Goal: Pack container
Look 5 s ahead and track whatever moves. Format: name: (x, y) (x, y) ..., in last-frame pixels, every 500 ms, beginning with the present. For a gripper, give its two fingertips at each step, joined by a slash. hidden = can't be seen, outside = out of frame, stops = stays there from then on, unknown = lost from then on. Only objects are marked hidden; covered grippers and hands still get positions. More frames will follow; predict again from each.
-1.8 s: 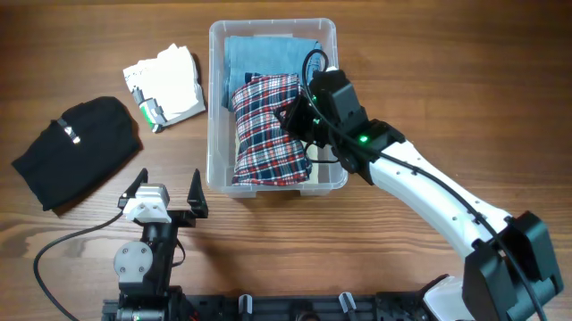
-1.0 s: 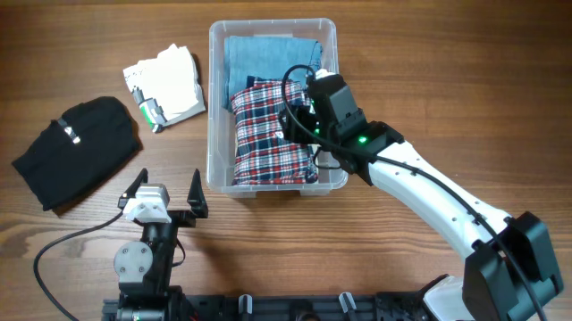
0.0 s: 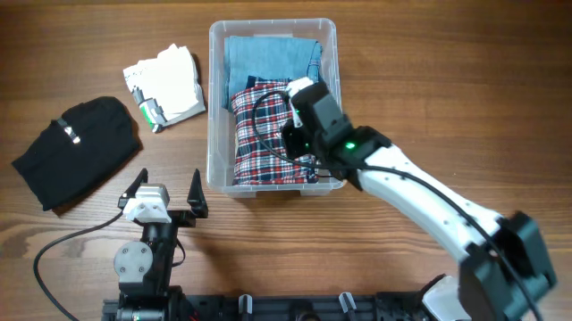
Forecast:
robot's left gripper: (147, 169)/(195, 170) (147, 169)/(195, 170) (147, 169)/(195, 170) (147, 169)/(195, 170) (147, 169)/(195, 170) (147, 169)/(195, 170) (147, 169)/(195, 170) (146, 168)/(195, 169) (153, 161)/(202, 168) (121, 118)/(177, 114) (108, 119)/(160, 102)
robot's right gripper: (288, 127)/(288, 127) (291, 139)/(291, 139) (279, 93)/(280, 93) (274, 111)/(274, 111) (283, 99)/(283, 99) (414, 72)/(435, 74) (466, 78)/(522, 97) (450, 84)/(503, 99) (442, 89)/(492, 103) stops

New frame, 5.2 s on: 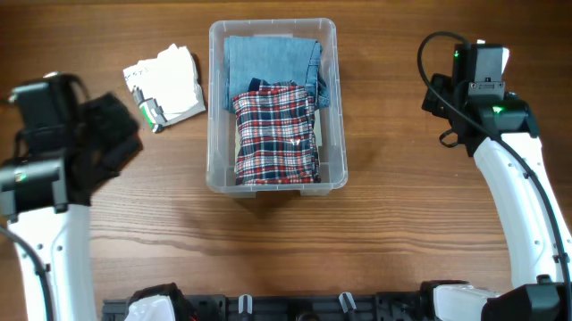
black folded garment: (78, 152) (78, 152) (78, 152) (78, 152) (78, 152) (78, 151) (77, 150) (78, 150) (74, 145) (68, 140) (75, 100)
robot's left gripper: (71, 146)/(114, 110) (17, 200)/(33, 146) (59, 206)/(62, 158) (86, 211)/(77, 168) (95, 199)/(83, 162) (101, 189)/(92, 167) (93, 178)/(92, 174) (98, 192)/(90, 169) (91, 177)/(88, 169) (87, 173)/(87, 172) (53, 113)/(53, 112)

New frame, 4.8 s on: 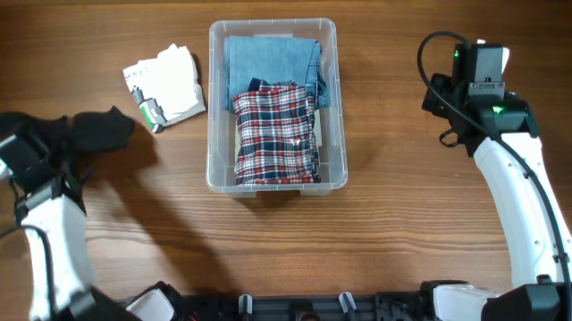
black folded garment: (59, 133) (100, 50) (217, 74) (285, 100) (287, 123) (284, 125) stops
robot's left gripper: (58, 142)/(58, 142) (93, 60)/(93, 60) (238, 74)/(238, 74) (267, 107)/(267, 107) (266, 124)/(266, 124) (251, 130)/(251, 130) (239, 133)/(253, 130) (219, 102)/(222, 102) (250, 76)/(250, 76) (272, 89)/(272, 89) (275, 87)/(275, 87)

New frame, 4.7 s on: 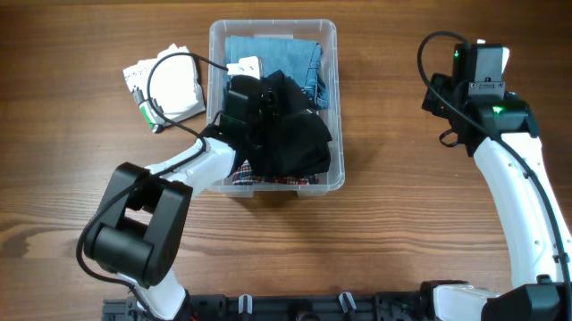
robot's left gripper: (272, 87)/(272, 87) (288, 82)/(288, 82) (293, 118)/(293, 118) (284, 94)/(284, 94) (160, 66)/(160, 66) (133, 91)/(134, 90) (118, 104)/(143, 79) (117, 108)/(144, 85) (144, 110)/(166, 89) (143, 111)/(165, 90) (138, 117)/(160, 95)

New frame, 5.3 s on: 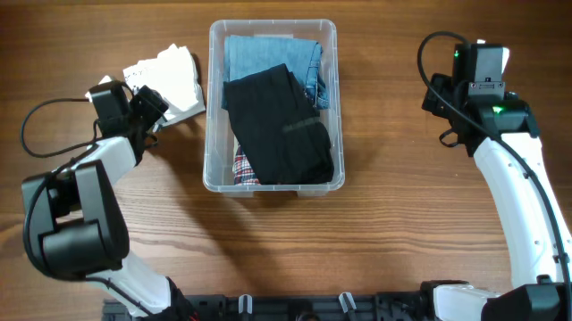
white folded printed shirt: (166, 86) (163, 85) (161, 83) (150, 77) (195, 39) (242, 23) (277, 43) (286, 53) (281, 54) stops
robot's left gripper: (137, 115)/(158, 94) (147, 111)/(157, 101) (150, 107)/(153, 105) (137, 81)/(138, 81) (160, 20)/(161, 20) (247, 5)/(248, 5) (279, 45)/(280, 45) (258, 63)/(259, 63) (250, 70)/(251, 70) (230, 46)/(246, 36) (255, 7)/(255, 7)

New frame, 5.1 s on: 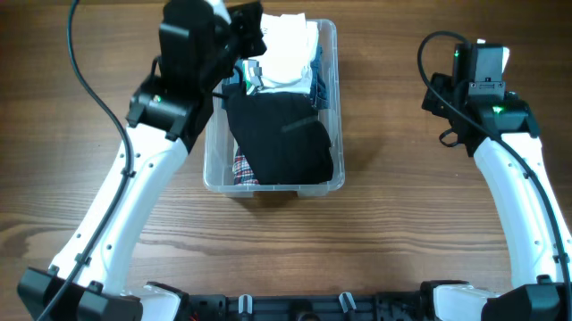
robot's left gripper: (261, 1)/(261, 1) outside (286, 69)/(286, 69) (289, 53)/(289, 53) (296, 23)/(297, 23) (296, 38)/(296, 38) (298, 37)/(298, 37) outside (149, 7)/outside stops
robot's right gripper: (442, 89)/(492, 103) (441, 89)/(492, 103) (441, 89)/(492, 103) (441, 89)/(492, 103) (441, 89)/(492, 103) (441, 89)/(492, 103) (441, 89)/(492, 103) (441, 89)/(492, 103) (441, 89)/(492, 103) (441, 89)/(492, 103) (459, 80)/(514, 98)

